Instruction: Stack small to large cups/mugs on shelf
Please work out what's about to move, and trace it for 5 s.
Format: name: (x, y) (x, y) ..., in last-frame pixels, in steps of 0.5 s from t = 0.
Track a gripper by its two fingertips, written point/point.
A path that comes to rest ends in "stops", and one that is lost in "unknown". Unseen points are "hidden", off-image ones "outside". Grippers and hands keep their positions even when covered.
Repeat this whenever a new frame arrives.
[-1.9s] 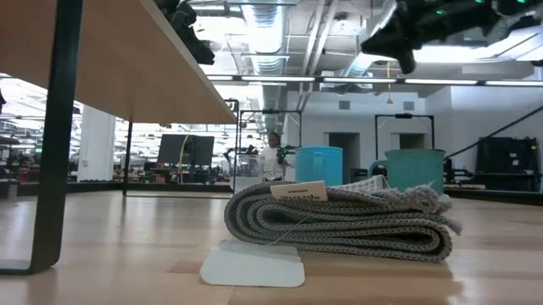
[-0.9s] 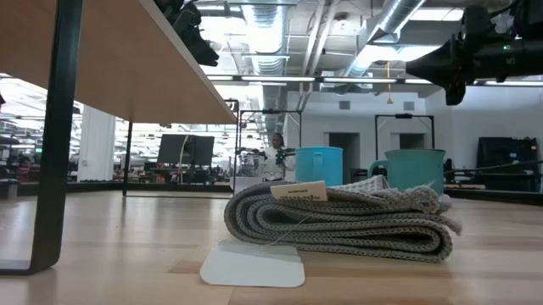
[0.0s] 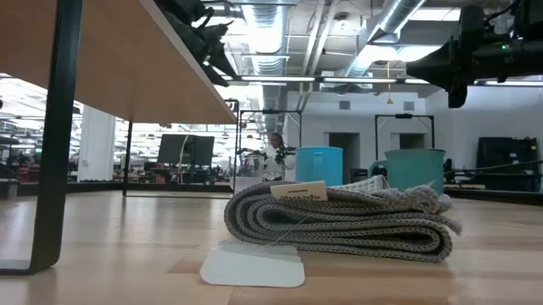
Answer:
robot's left gripper: (229, 83)/(235, 75) (240, 89)/(249, 82) (237, 112)/(250, 106) (230, 115)/(244, 110) (230, 120)/(245, 116) (232, 147)/(247, 144) (222, 147)/(238, 145) (222, 147)/(239, 145) (226, 147)/(243, 145) (231, 147)/(247, 144) (241, 164)/(257, 161)

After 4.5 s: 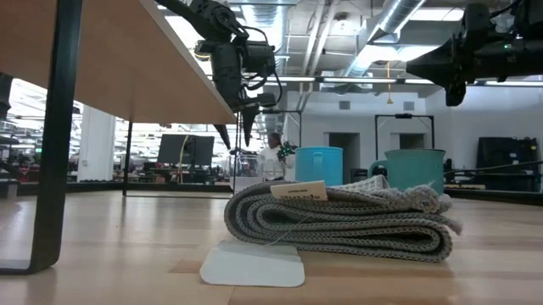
clear plastic cup: (249, 175) (258, 175) (260, 173) (263, 171) (259, 143) (250, 97) (240, 49) (211, 27) (173, 10) hidden hidden
robot's left gripper: (231, 147)/(247, 144) (241, 164)/(257, 161) (247, 166)/(253, 165) (250, 165)/(250, 165) (253, 142)/(253, 142) (228, 91)/(228, 91) (223, 43)/(223, 43) (189, 25)/(189, 25) (144, 9)/(144, 9) outside outside
robot's right gripper: (406, 63)/(406, 70) (406, 63)/(406, 69) (407, 62)/(406, 68) (407, 62)/(406, 69) (407, 62)/(406, 69) (406, 65)/(406, 71) (406, 71)/(406, 77) (409, 88)/(409, 95) (408, 74)/(407, 82) (410, 87)/(409, 95) (410, 89)/(409, 96)

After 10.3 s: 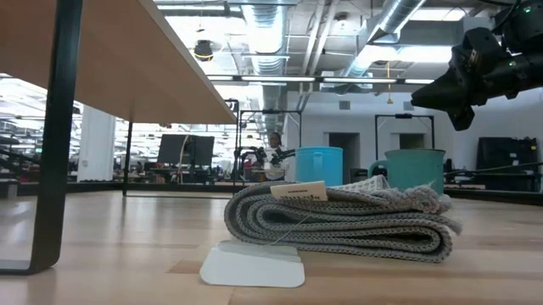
light blue mug: (319, 172) (319, 172) (319, 172) (319, 172) (319, 172) (319, 172) (319, 172) (319, 172) (319, 172) (305, 172) (288, 171)
robot's left gripper: outside outside outside outside outside outside outside outside outside (110, 7)/outside (109, 8)/outside
robot's right gripper: (412, 96)/(411, 103) (412, 96)/(411, 103) (412, 96)/(411, 103) (410, 87)/(409, 94) (406, 62)/(406, 70) (402, 52)/(402, 61) (373, 52)/(373, 61) (341, 72)/(343, 78) (344, 119)/(345, 119) (346, 150)/(346, 150) (321, 167)/(321, 167)

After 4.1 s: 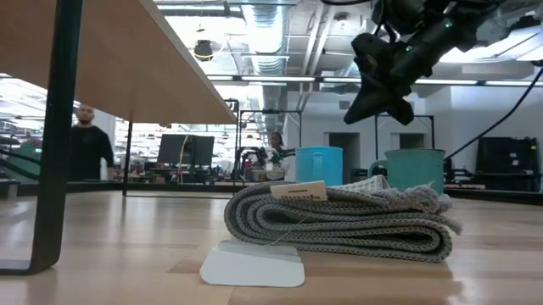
light blue mug: (319, 172) (302, 172) (285, 171) (268, 171) (264, 172) stops
robot's left gripper: (112, 1)/outside (110, 8)/outside (109, 8)/outside (108, 10)/(107, 0) (108, 10)/(107, 1) (108, 11)/(108, 2) (110, 9)/(110, 1) outside outside outside (190, 3)/(190, 3)
robot's right gripper: (343, 121)/(344, 121) (346, 157)/(346, 158) (312, 166)/(312, 166) (279, 169)/(280, 169) (273, 153)/(273, 153) (286, 101)/(286, 102) (325, 67)/(325, 67) (341, 61)/(341, 61) (338, 67)/(338, 67) (336, 62)/(336, 63) (354, 59)/(355, 60)

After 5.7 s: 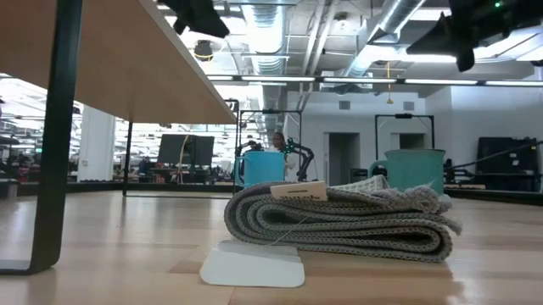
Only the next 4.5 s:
robot's left gripper: (224, 34)/(227, 32) (248, 54)/(250, 54) (265, 76)/(264, 76) (274, 97)/(273, 97) (277, 95)/(277, 95) (281, 92)/(280, 93) (274, 110)/(273, 111) (274, 115)/(274, 116) (273, 113)/(275, 115) (276, 114)/(278, 114)
robot's right gripper: (406, 52)/(406, 53) (409, 60)/(410, 61) (412, 66)/(412, 67) (415, 72)/(415, 73) (415, 72)/(415, 73) (415, 73)/(416, 74) stops

